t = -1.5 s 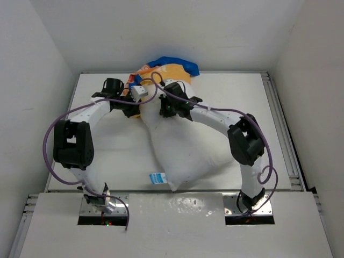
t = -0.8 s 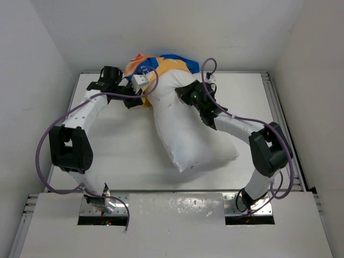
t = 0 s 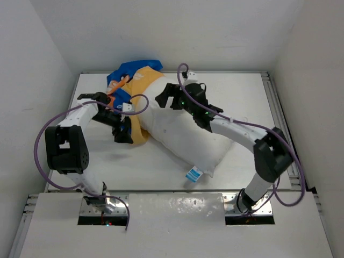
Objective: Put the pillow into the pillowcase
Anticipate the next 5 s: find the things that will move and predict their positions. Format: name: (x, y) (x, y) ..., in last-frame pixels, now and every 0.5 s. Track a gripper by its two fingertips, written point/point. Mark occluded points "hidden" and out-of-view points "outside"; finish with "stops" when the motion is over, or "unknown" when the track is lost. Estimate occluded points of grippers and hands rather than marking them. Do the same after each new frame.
white pillow: (184, 125) (184, 126) (184, 127) (176, 140) (169, 153) (168, 155) (170, 152) (174, 150) stops
blue and yellow Mickey Mouse pillowcase: (133, 95) (133, 96) (132, 98) (134, 101) (136, 105) (149, 99) (166, 91) (170, 89) stops
robot's left gripper: (134, 128)/(134, 142) (140, 76)/(146, 88) (151, 77)/(156, 81) (151, 82)/(151, 83) (170, 96)/(170, 97) (173, 96)/(173, 96) (174, 99)/(174, 100) (164, 100)/(165, 116) (126, 92)/(131, 96) (124, 108)/(136, 118) (133, 118)/(135, 119)
robot's right gripper: (158, 97)/(174, 97) (191, 78)/(207, 78) (182, 102)/(193, 100) (181, 125)/(181, 125) (166, 117)/(177, 114) (170, 114)/(171, 114) (178, 101)/(178, 101) (173, 100)/(187, 101) (206, 102)/(212, 102) (202, 107)/(212, 110) (195, 117)/(195, 117)

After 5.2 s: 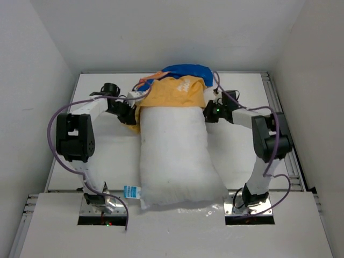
white pillow: (177, 152) (166, 113) (173, 147) (174, 150) (174, 150) (174, 150) (174, 150) (174, 151) (170, 152) (173, 151) (174, 150)
blue and yellow Mickey Mouse pillowcase: (173, 90) (164, 59) (174, 84) (175, 87) (175, 87) (175, 87) (175, 87) (175, 87) (174, 87) (175, 90) (174, 90)
robot's left gripper: (135, 123)/(136, 123) (124, 91)/(124, 91) (132, 117)/(133, 117) (113, 80)/(123, 88) (169, 78)/(174, 93) (172, 81)/(175, 93) (176, 87)/(177, 101) (176, 89)/(176, 90) (189, 94)/(190, 95) (182, 112)/(182, 113) (154, 94)/(160, 110)
robot's right gripper: (197, 119)/(198, 119) (205, 78)/(205, 78) (205, 123)/(208, 126) (220, 112)/(220, 112) (194, 105)/(207, 111) (189, 110)/(202, 116) (190, 111)/(203, 117) (188, 113)/(200, 118) (182, 105)/(182, 105) (195, 106)/(195, 106) (189, 110)/(203, 112)

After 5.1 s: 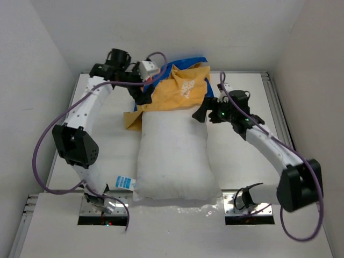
white pillow: (174, 150) (174, 150) (168, 136) (168, 125) (172, 133) (172, 133) (171, 130) (170, 115) (171, 112) (167, 125) (167, 127)
blue and yellow Mickey Mouse pillowcase: (174, 90) (174, 90) (172, 83) (162, 80) (148, 87) (148, 88) (147, 87) (143, 79) (138, 80) (132, 90) (130, 90)
robot's left gripper: (144, 86)/(152, 102) (124, 116)/(135, 128) (135, 121)/(135, 122) (139, 115)/(139, 115) (129, 126)/(129, 127) (122, 122)/(123, 123) (126, 122)/(127, 123) (135, 108)/(135, 108) (142, 119)/(142, 120) (124, 102)/(129, 119) (156, 74)/(166, 88)
robot's right gripper: (193, 115)/(208, 115) (177, 135)/(193, 127) (162, 133)/(162, 133) (171, 83)/(171, 83) (164, 101)/(181, 99) (143, 129)/(158, 119) (148, 119)/(148, 119) (151, 85)/(151, 85) (156, 90)/(156, 90) (150, 113)/(166, 106) (183, 89)/(196, 89)

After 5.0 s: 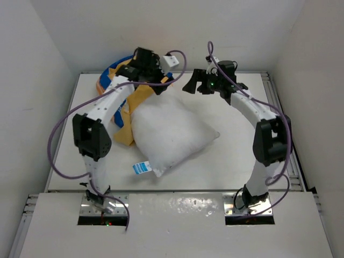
white pillow: (167, 127) (164, 129) (158, 131) (168, 121) (175, 121) (176, 125) (177, 125) (178, 123) (163, 121) (143, 121) (151, 131)
blue and yellow Mickey Mouse pillowcase: (130, 90) (128, 89) (126, 88) (163, 73) (177, 73) (169, 80) (167, 83) (168, 82) (166, 84) (162, 87) (164, 90)
robot's left gripper: (156, 74)/(166, 88) (153, 75)/(161, 87) (166, 86)/(167, 87) (181, 69)/(181, 70) (182, 92)/(182, 93) (162, 96)/(166, 111) (132, 96)/(141, 113) (129, 106)/(139, 120) (126, 115)/(126, 115) (118, 121)/(119, 121) (119, 123)/(119, 123)
robot's right gripper: (183, 89)/(196, 89) (168, 107)/(177, 107) (169, 108)/(169, 108) (177, 81)/(177, 81) (195, 97)/(195, 97) (182, 100)/(196, 104) (211, 99)/(211, 99) (216, 106)/(219, 107) (182, 119)/(184, 119) (169, 111)/(180, 109) (189, 127)/(199, 128)

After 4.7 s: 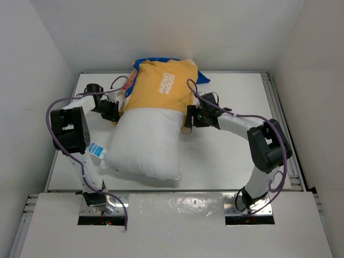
white pillow: (150, 127) (152, 133) (153, 140) (142, 80) (147, 61) (147, 60) (148, 57) (151, 48) (156, 46) (161, 54) (170, 55)
blue and yellow Mickey Mouse pillowcase: (162, 89) (166, 91) (169, 94) (171, 69) (168, 77) (158, 101) (153, 103) (157, 93) (165, 85) (168, 90) (171, 89)
robot's left gripper: (119, 121)/(119, 121) (119, 122)/(119, 123) (121, 128)/(121, 128) (118, 101)/(118, 101) (105, 68)/(106, 68) (101, 65)/(102, 65) (101, 50)/(102, 51) (99, 23)/(100, 24) (109, 24)/(109, 24) (105, 17)/(106, 17) (109, 18)/(110, 18)
robot's right gripper: (185, 125)/(195, 124) (184, 125)/(193, 126) (180, 135)/(180, 135) (193, 75)/(193, 75) (202, 70)/(202, 70) (212, 65)/(212, 65) (208, 66)/(208, 66) (218, 44)/(218, 44) (214, 26)/(214, 26) (227, 16)/(227, 16) (224, 21)/(224, 21)

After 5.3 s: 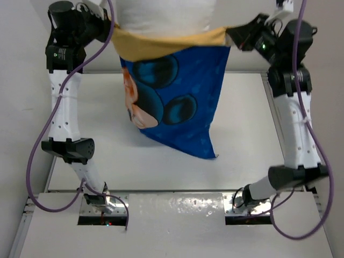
white pillow: (168, 51) (172, 46) (168, 56) (172, 49) (172, 53) (154, 68) (143, 92) (163, 95) (175, 99) (176, 100) (176, 102)
blue and yellow Mickey Mouse pillowcase: (172, 86) (177, 75) (170, 95) (177, 85) (174, 84) (158, 93) (147, 110) (162, 119) (169, 125) (170, 129) (171, 133)
robot's left gripper: (110, 20)/(111, 21) (105, 2)/(106, 2) (114, 22)/(114, 23) (104, 1)/(104, 1) (95, 7)/(96, 7) (87, 3)/(88, 4) (123, 20)/(124, 21) (158, 19)/(159, 20) (157, 38)/(157, 39) (166, 41)/(166, 43) (172, 44)/(172, 45)
robot's right gripper: (231, 28)/(231, 28) (242, 8)/(242, 8) (224, 35)/(224, 35) (243, 15)/(243, 15) (242, 19)/(242, 19) (276, 11)/(276, 11) (250, 12)/(251, 12) (212, 59)/(220, 65) (220, 88)/(228, 90) (225, 98)/(231, 99) (222, 84)/(222, 91)

